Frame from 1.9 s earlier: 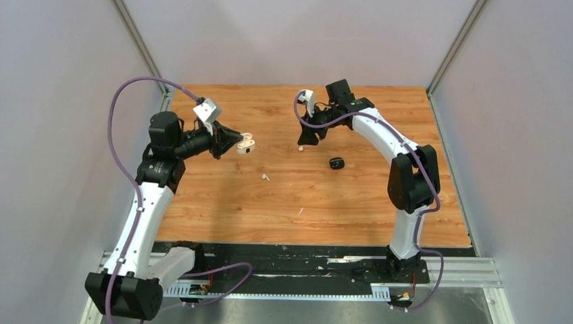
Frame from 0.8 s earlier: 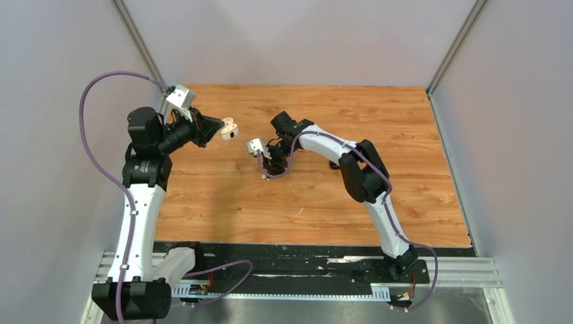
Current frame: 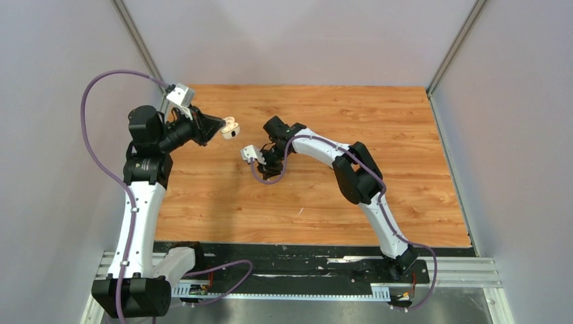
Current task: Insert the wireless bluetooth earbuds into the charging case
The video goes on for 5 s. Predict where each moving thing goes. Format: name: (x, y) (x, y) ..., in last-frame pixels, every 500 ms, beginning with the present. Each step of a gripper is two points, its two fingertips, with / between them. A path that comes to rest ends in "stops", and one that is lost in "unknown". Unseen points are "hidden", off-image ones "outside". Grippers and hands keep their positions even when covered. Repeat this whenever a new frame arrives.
white charging case: (230, 129) (231, 128) (232, 127) (235, 126) (244, 125) (254, 123) stops
white earbud: (266, 177) (272, 168) (278, 157) (281, 145) (273, 132) (264, 119) (261, 114) stops
robot's left gripper: (222, 120)/(224, 120) (223, 119)/(224, 120) (223, 119)/(225, 120) (231, 118)/(233, 119) (251, 117)/(252, 118) (255, 113)/(256, 114) stops
robot's right gripper: (265, 179)/(263, 174) (265, 179)/(263, 174) (265, 177)/(264, 174) (280, 126)/(281, 122) (269, 109)/(270, 104) (261, 113)/(262, 108) (261, 116)/(261, 111) stops

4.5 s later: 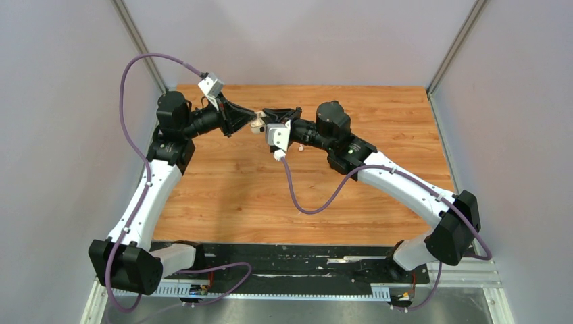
white earbud: (261, 115) (262, 115) (262, 116) (263, 117) (263, 118) (268, 116) (272, 116) (274, 116) hidden hidden hidden
robot's left gripper: (255, 113)/(256, 114) (255, 113)/(256, 115) (257, 115)/(257, 116) (257, 113)/(258, 115) (257, 114)/(258, 115) (257, 113)/(258, 115) (258, 114)/(259, 115) (258, 115)/(258, 116) (252, 123)/(254, 124) (248, 123)/(250, 124) (248, 124)/(249, 125)
robot's right gripper: (263, 117)/(263, 112) (263, 119)/(263, 115) (263, 121)/(263, 116) (263, 124)/(264, 114) (263, 124)/(264, 116) (269, 119)/(270, 111) (271, 121)/(272, 115) (272, 118)/(272, 114) (287, 139)/(286, 135) (313, 192)/(312, 189) (318, 198)/(314, 192)

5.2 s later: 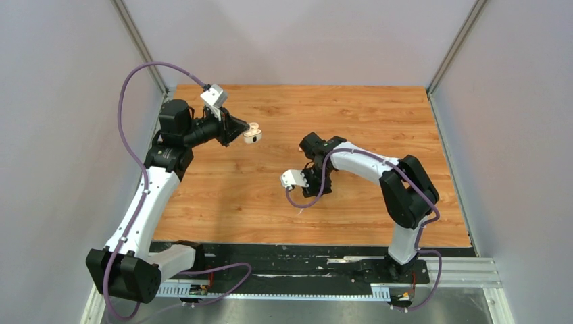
white charging case: (252, 133) (253, 132) (252, 131) (252, 132) (254, 133) (261, 136) stops
white earbud: hidden (314, 194) (314, 194) (314, 194) (308, 183) (294, 160) (280, 137) (270, 131) stops
robot's left gripper: (248, 124)/(249, 125) (249, 124)/(250, 125) (248, 123)/(249, 124) (247, 123)/(248, 124) (247, 123)/(248, 124) (248, 125)/(249, 126) (263, 129)/(264, 130) stops
robot's right gripper: (319, 196)/(314, 185) (310, 182)/(318, 175) (312, 193)/(319, 192) (313, 194)/(319, 193) (313, 192)/(316, 191) (312, 165)/(315, 164) (288, 115)/(289, 110) (270, 134)/(270, 130) stops

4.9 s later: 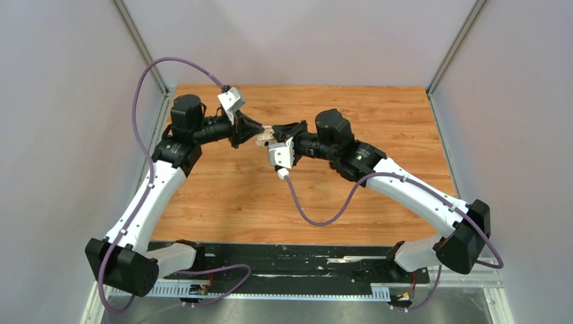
white charging case: (265, 137) (264, 135) (264, 135) (263, 135) (263, 134) (263, 133) (262, 132) (259, 134) (253, 137) (250, 140) (249, 140)
white earbud: (269, 133) hidden hidden (263, 133) hidden hidden (262, 131) (259, 133) (253, 137) (250, 139) (249, 139)
robot's left gripper: (263, 127)/(264, 128) (262, 125)/(263, 127) (261, 126)/(262, 127) (259, 126)/(260, 127) (259, 124)/(260, 125) (260, 123)/(261, 124) (259, 122)/(260, 123) (252, 129)/(253, 130) (246, 131)/(247, 132) stops
robot's right gripper: (274, 133)/(273, 130) (271, 132)/(271, 128) (271, 132)/(270, 128) (270, 132)/(269, 128) (270, 132)/(268, 126) (269, 133)/(266, 117) (273, 124)/(275, 104) (307, 109)/(317, 100) (293, 144)/(306, 140) (299, 149)/(309, 146) (308, 145)/(318, 143)

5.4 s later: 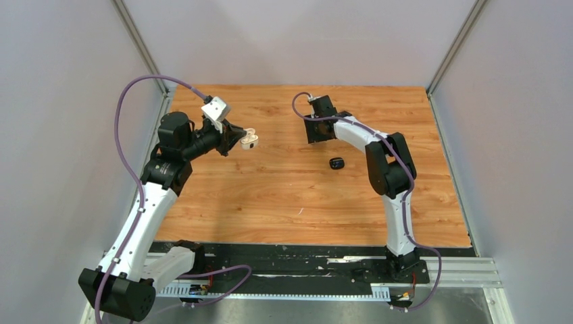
white earbud: hidden (312, 140) (313, 141) (315, 142) (314, 142) (306, 133) (287, 113) (264, 124) (253, 127) (249, 124) (247, 124)
robot's left gripper: (244, 130)/(245, 131) (244, 132)/(245, 133) (243, 131)/(244, 132) (243, 132)/(244, 133) (243, 131)/(244, 132) (244, 132)/(245, 133) (250, 133)/(251, 134) (253, 128)/(254, 129) (250, 121)/(251, 122) stops
robot's right gripper: (310, 141)/(320, 139) (313, 140)/(321, 141) (313, 138)/(320, 139) (314, 141)/(319, 142) (313, 141)/(316, 142) (310, 131)/(312, 130) (285, 114)/(286, 110) (262, 129)/(262, 125) (248, 129)/(248, 126) stops

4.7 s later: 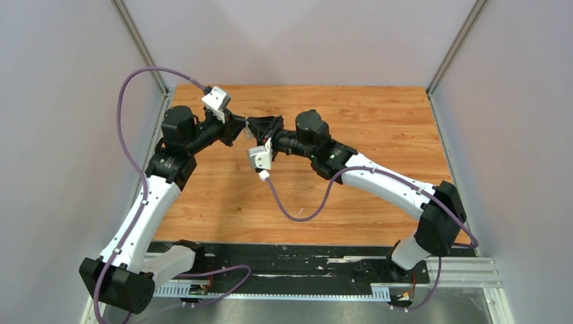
white charging case: (251, 129) (251, 128) (252, 127) (252, 127) (253, 127) (254, 126) (260, 125) (268, 123) (272, 120) stops
white earbud: (247, 124) (247, 125) (247, 126) hidden hidden hidden hidden (274, 121) stops
robot's left gripper: (247, 119)/(248, 120) (247, 119)/(248, 120) (247, 118)/(248, 119) (248, 120)/(249, 121) (248, 119)/(250, 119) (249, 119)/(250, 120) (252, 119)/(253, 121) (266, 113)/(267, 114) (268, 109)/(269, 110) (269, 108)/(270, 109) (261, 93)/(272, 107)
robot's right gripper: (249, 125)/(248, 121) (248, 126)/(247, 123) (248, 127)/(248, 123) (249, 131)/(248, 127) (249, 132)/(247, 122) (249, 137)/(248, 124) (283, 114)/(291, 93) (283, 135)/(283, 123) (277, 133)/(274, 125) (274, 126)/(274, 124) (275, 127)/(274, 125)

